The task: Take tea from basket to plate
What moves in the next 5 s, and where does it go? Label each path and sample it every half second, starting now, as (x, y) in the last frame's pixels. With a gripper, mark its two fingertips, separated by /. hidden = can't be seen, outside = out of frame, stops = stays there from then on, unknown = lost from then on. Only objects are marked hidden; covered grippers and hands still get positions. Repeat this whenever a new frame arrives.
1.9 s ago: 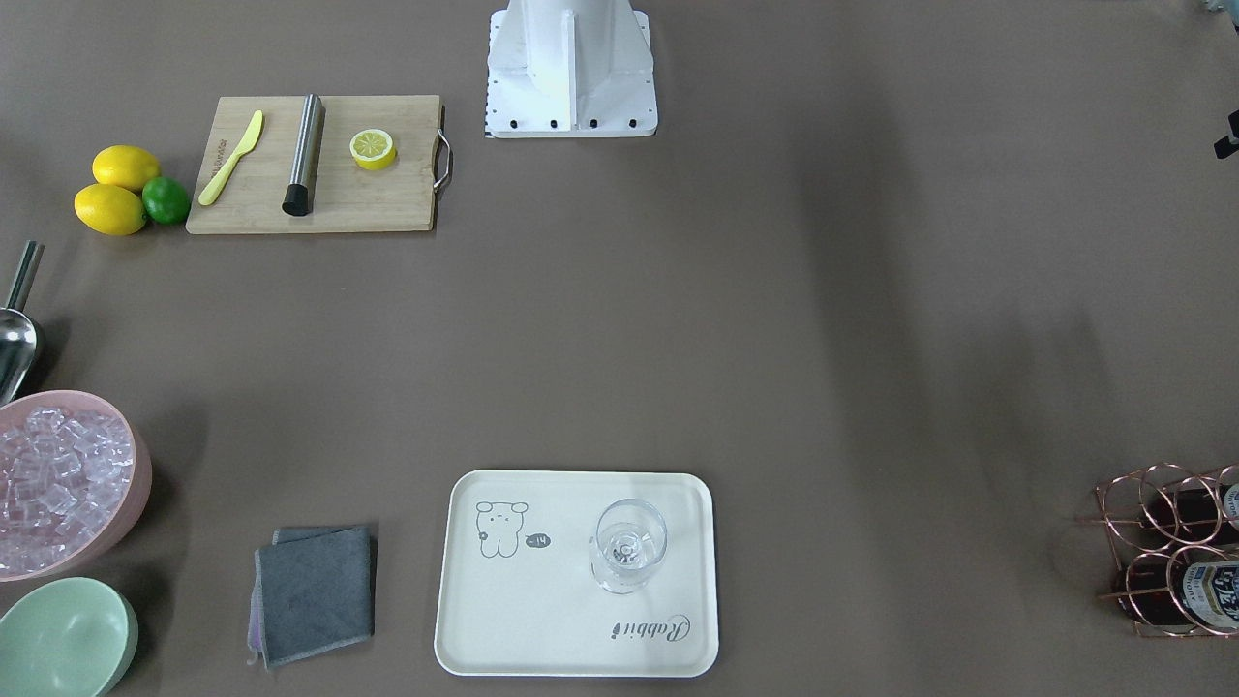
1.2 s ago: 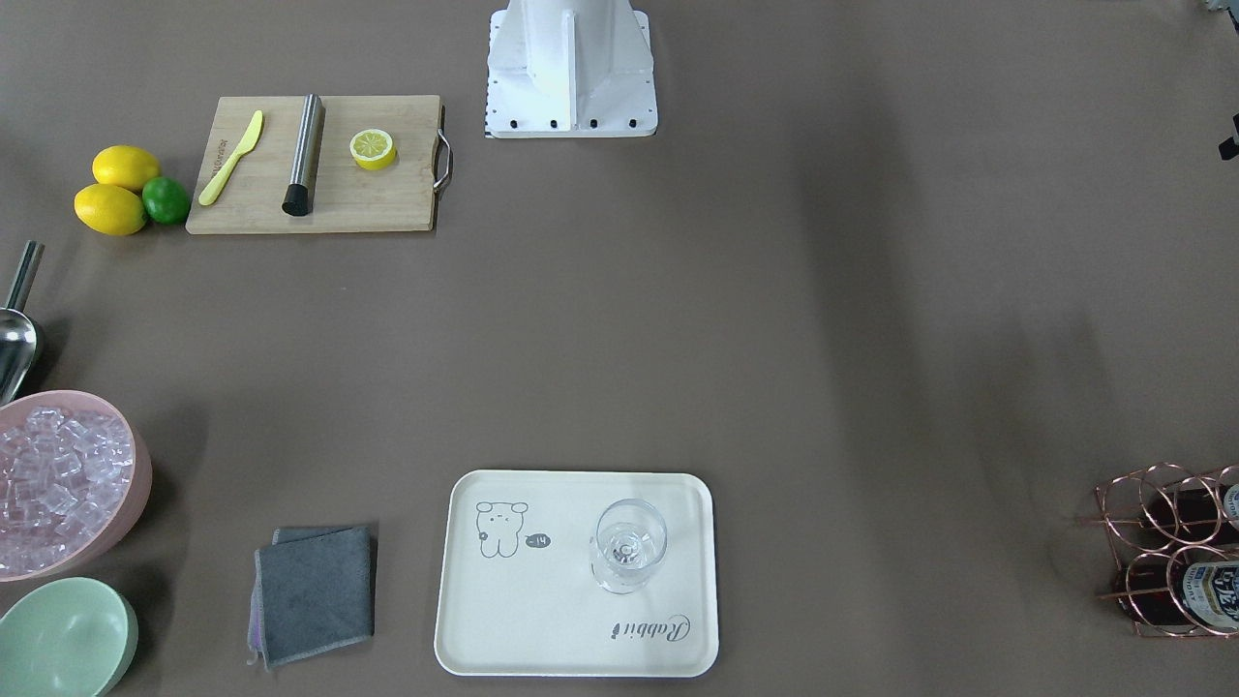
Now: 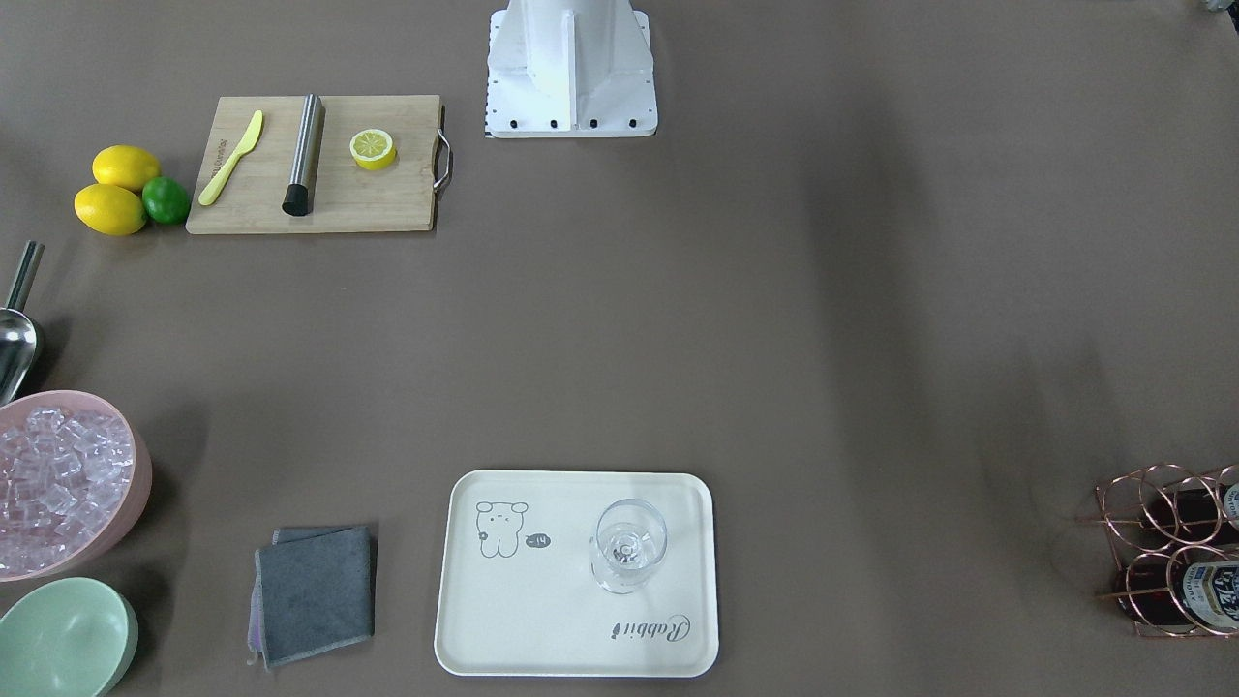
copper wire bottle basket: (1212, 550) (1212, 550) (1212, 550) (1212, 550) (1212, 550) (1212, 550) (1212, 550) (1212, 550) (1220, 529) (1182, 480) (1005, 409)
tea bottle with white cap: (1196, 590) (1196, 590) (1196, 590) (1196, 590) (1196, 590) (1196, 590) (1196, 590) (1196, 590) (1204, 572) (1157, 521) (961, 445)
tea bottle with white cap: (1216, 511) (1216, 511) (1216, 511) (1216, 511) (1216, 511) (1216, 511) (1216, 511) (1216, 511) (1225, 490) (1194, 435) (1023, 363)
robot's left gripper: outside outside outside outside outside outside outside outside outside outside (1177, 329)/(1196, 349)
robot's right gripper: outside outside outside (59, 274)/outside (120, 261)/(49, 335) (213, 268)/(151, 342) (350, 250)/(311, 322) (465, 216)/(441, 285) (496, 203)/(480, 273) stops

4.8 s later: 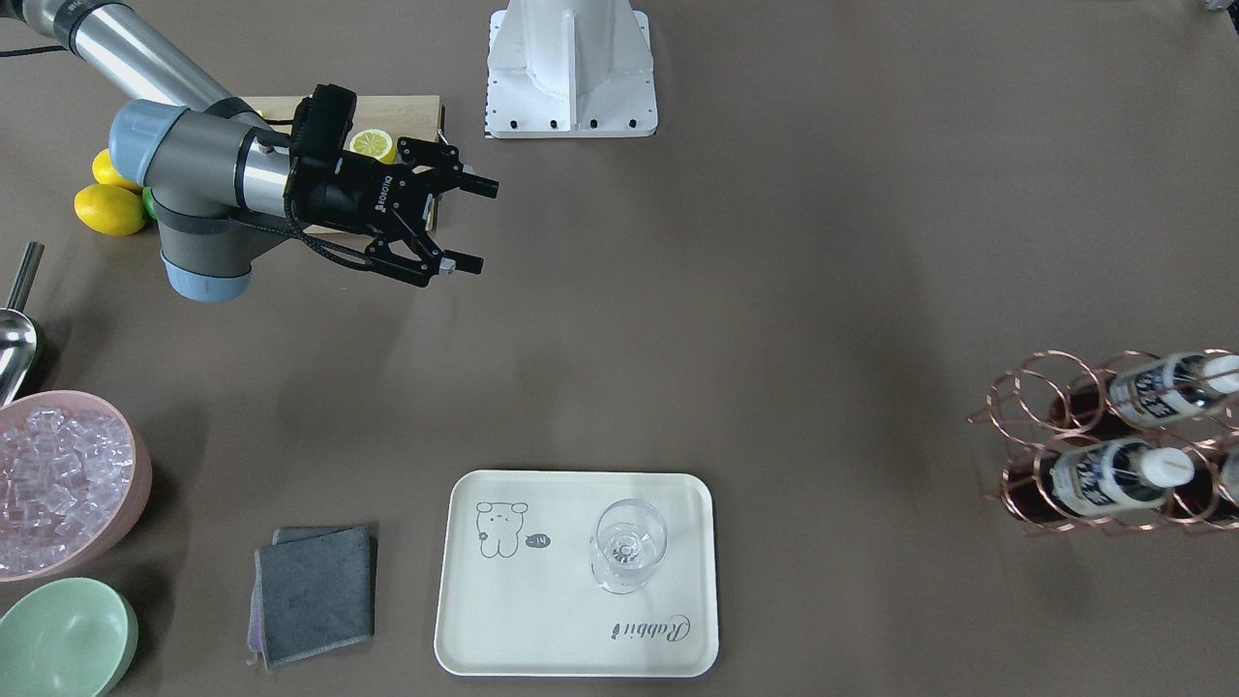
copper wire bottle basket: (1131, 441) (831, 364) (687, 320) (634, 297) (591, 277) stops
tea bottle with white cap: (1096, 480) (772, 395) (620, 349) (568, 324) (525, 304) (525, 304) (525, 304) (525, 304) (525, 304) (523, 297) (520, 289)
tea bottle with white cap: (1150, 393) (846, 321) (696, 279) (635, 255) (585, 234) stops
tea bottle with white cap: (1235, 484) (926, 409) (774, 359) (715, 322) (666, 292) stops
robot's left gripper: outside (935, 266)/(945, 285) (662, 191)/(665, 207) (595, 168)/(598, 183) stops
robot's right gripper: (498, 194)/(483, 263) (493, 195)/(477, 265) (489, 195)/(474, 264) (488, 195)/(472, 264) (488, 195)/(472, 264) (488, 202)/(471, 271) (507, 232)/(480, 302) (528, 243)/(501, 312) (537, 240)/(512, 308) (544, 257)/(530, 295) (543, 256)/(533, 281)

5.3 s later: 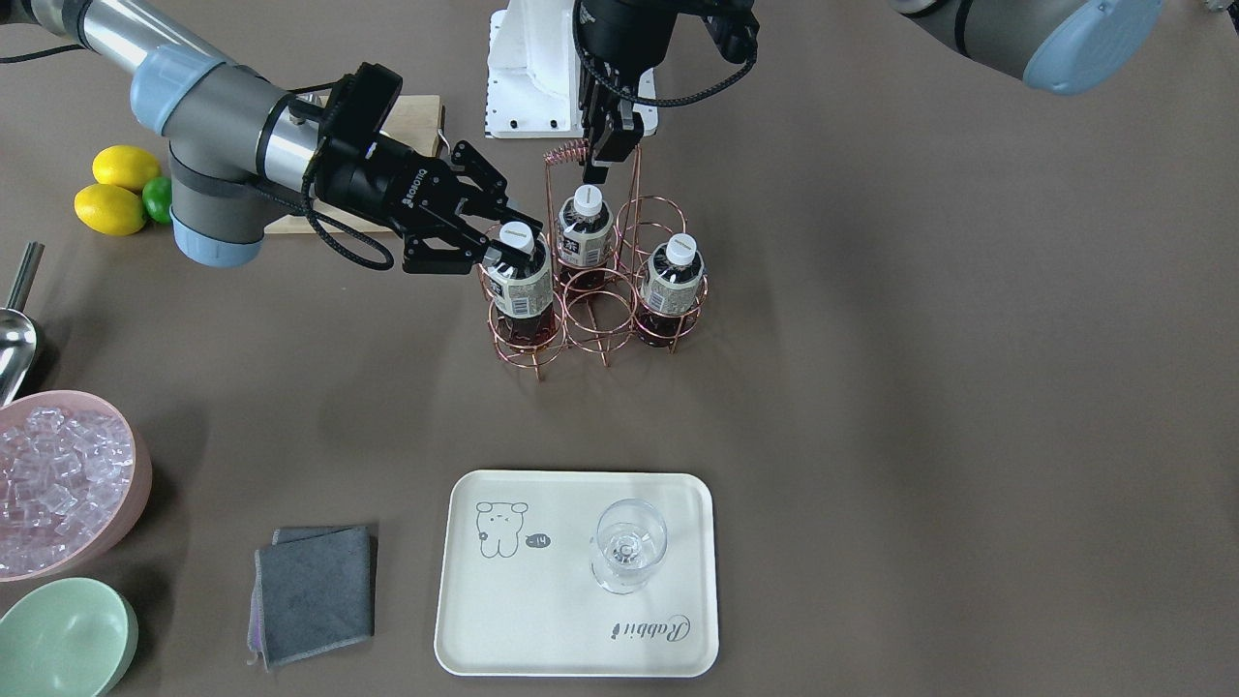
copper wire bottle basket: (594, 277) (594, 277) (594, 277) (762, 328) (969, 390) (1110, 485) (1177, 535) stops
tea bottle with white cap: (519, 283) (464, 324) (409, 366) (422, 441) (450, 524) (481, 525) (498, 518) stops
tea bottle with white cap: (583, 238) (592, 239) (600, 240) (771, 290) (981, 352) (1128, 444) (1197, 494) stops
tea bottle with white cap: (670, 288) (674, 302) (679, 315) (856, 372) (1074, 438) (1187, 530) (1236, 577) stops
robot's left gripper: (589, 171)/(593, 185) (592, 174)/(595, 188) (634, 173)/(639, 187) (795, 199)/(802, 216) (1106, 301)/(1118, 322) outside outside outside outside outside outside
robot's right gripper: (540, 234)/(529, 261) (523, 193)/(506, 225) (428, 287)/(401, 321) (394, 427)/(360, 461) (456, 505)/(422, 536) (508, 500)/(479, 527) (511, 491)/(485, 516) (515, 485)/(487, 510) (522, 452)/(459, 509) (482, 450)/(410, 530) (399, 439)/(331, 519)

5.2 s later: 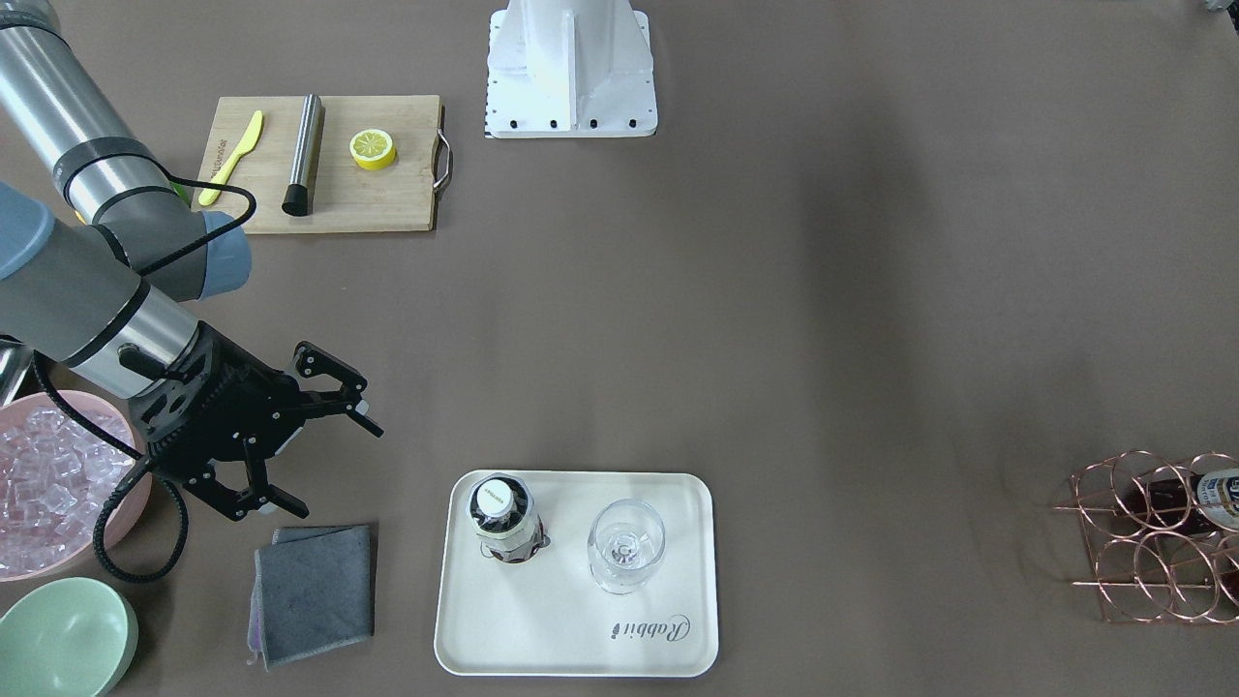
robot's right gripper: (377, 436)/(309, 510) (265, 438)/(195, 490) (72, 420)/outside (16, 379)/outside outside outside outside outside outside stops

